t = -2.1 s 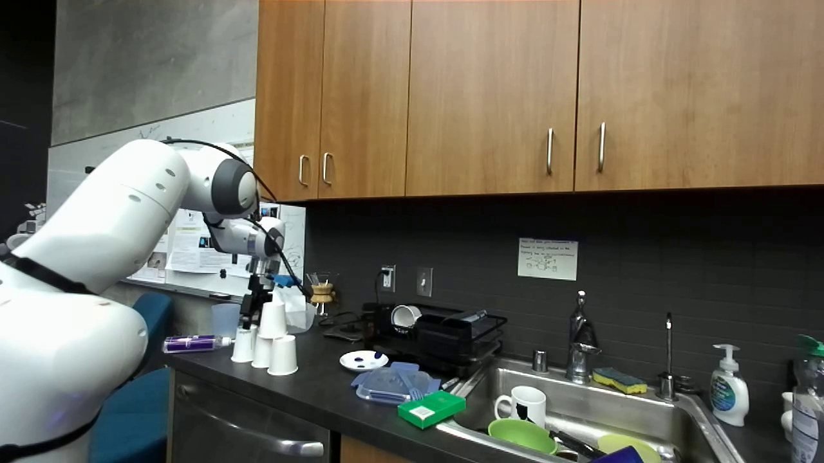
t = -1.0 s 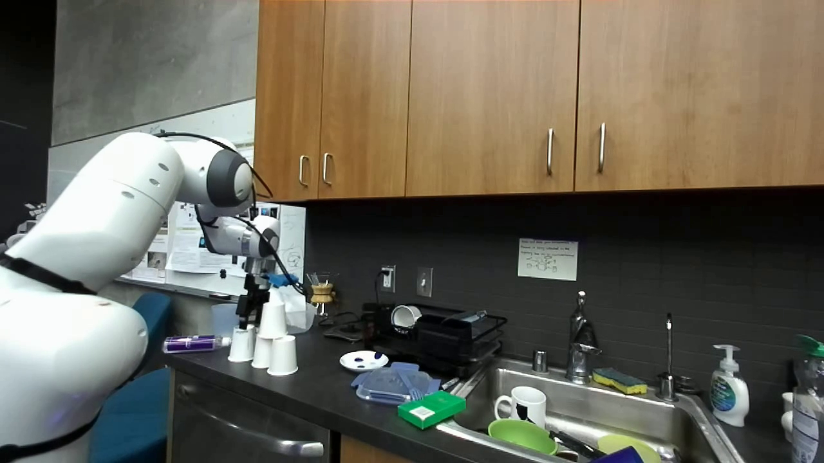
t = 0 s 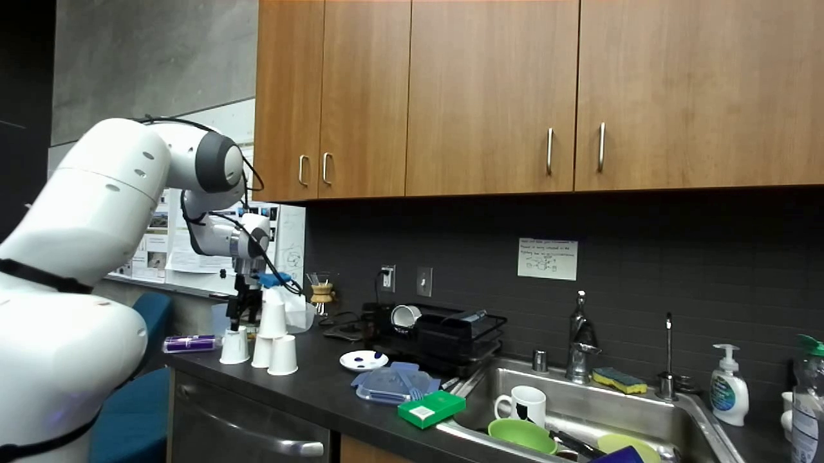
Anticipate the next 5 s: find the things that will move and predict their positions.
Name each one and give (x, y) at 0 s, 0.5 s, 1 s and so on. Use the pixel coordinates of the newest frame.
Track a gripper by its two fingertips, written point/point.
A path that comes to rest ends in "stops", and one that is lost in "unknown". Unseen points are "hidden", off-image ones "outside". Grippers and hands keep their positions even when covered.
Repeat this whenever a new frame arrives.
gripper: (251, 324)/(236, 331) (246, 324)/(229, 332) (246, 325)/(229, 332) (242, 323)/(226, 331) (239, 318)/(221, 326) (238, 320)/(221, 328) stops

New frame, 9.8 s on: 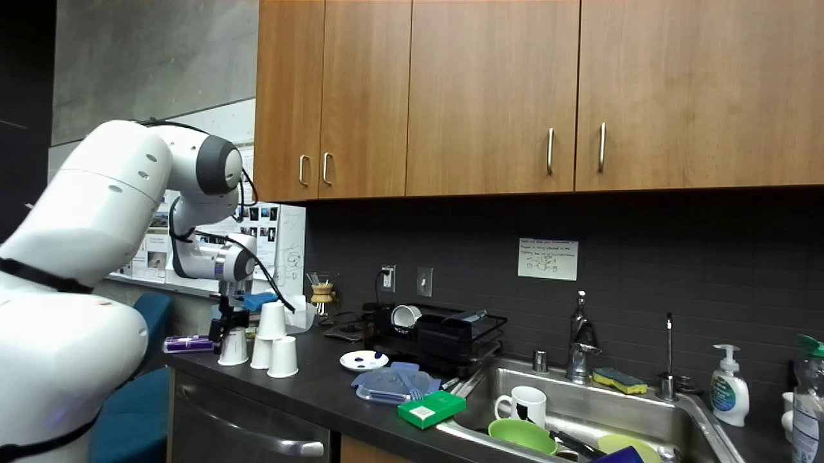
white paper cup: (234, 347) (234, 347) (234, 346) (235, 346) (230, 345) (228, 336) (227, 324) (223, 336) (219, 343) (213, 337) (202, 329)
gripper: (237, 344)/(219, 354) (237, 344)/(219, 354) (237, 343)/(223, 351) (236, 343)/(224, 350) (232, 342)/(219, 349) (229, 334)/(215, 342) (228, 322)/(214, 330) (226, 334)/(211, 342) (221, 343)/(207, 351) (215, 333)/(200, 342) (205, 327)/(190, 335)

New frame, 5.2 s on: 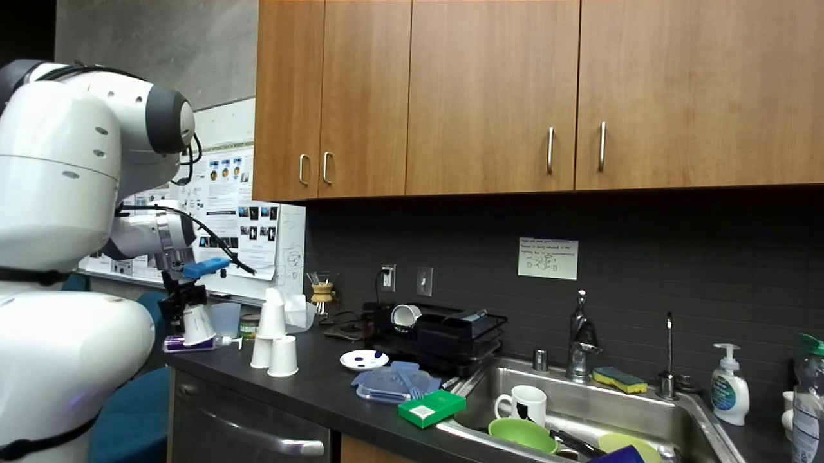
white paper cup: (197, 325) (193, 315) (197, 309) (199, 303) (197, 293) (194, 291) (200, 282) (207, 275) (214, 270) (222, 265) (240, 259)
gripper: (199, 324)/(184, 333) (195, 313)/(179, 321) (200, 307)/(183, 315) (203, 301)/(186, 309) (200, 290)/(182, 299) (198, 288)/(179, 297) (204, 283)/(184, 291) (211, 268)/(191, 274) (220, 268)/(201, 273) (226, 268)/(207, 272) (245, 261)/(229, 264)

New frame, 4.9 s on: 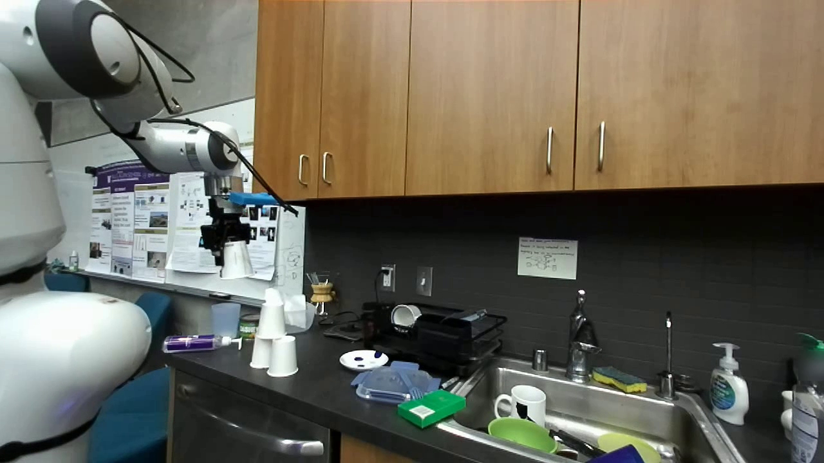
white paper cup: (237, 261) (249, 254) (262, 253) (272, 258) (275, 259) (274, 260) (273, 261) (273, 265) (274, 268) stops
gripper: (239, 264)/(222, 267) (254, 253)/(238, 256) (262, 255)/(248, 257) (271, 260)/(259, 262) (273, 261)/(261, 263) (271, 262)/(260, 264) (271, 263)/(260, 265) (271, 266)/(260, 268) (271, 270)/(261, 272) stops

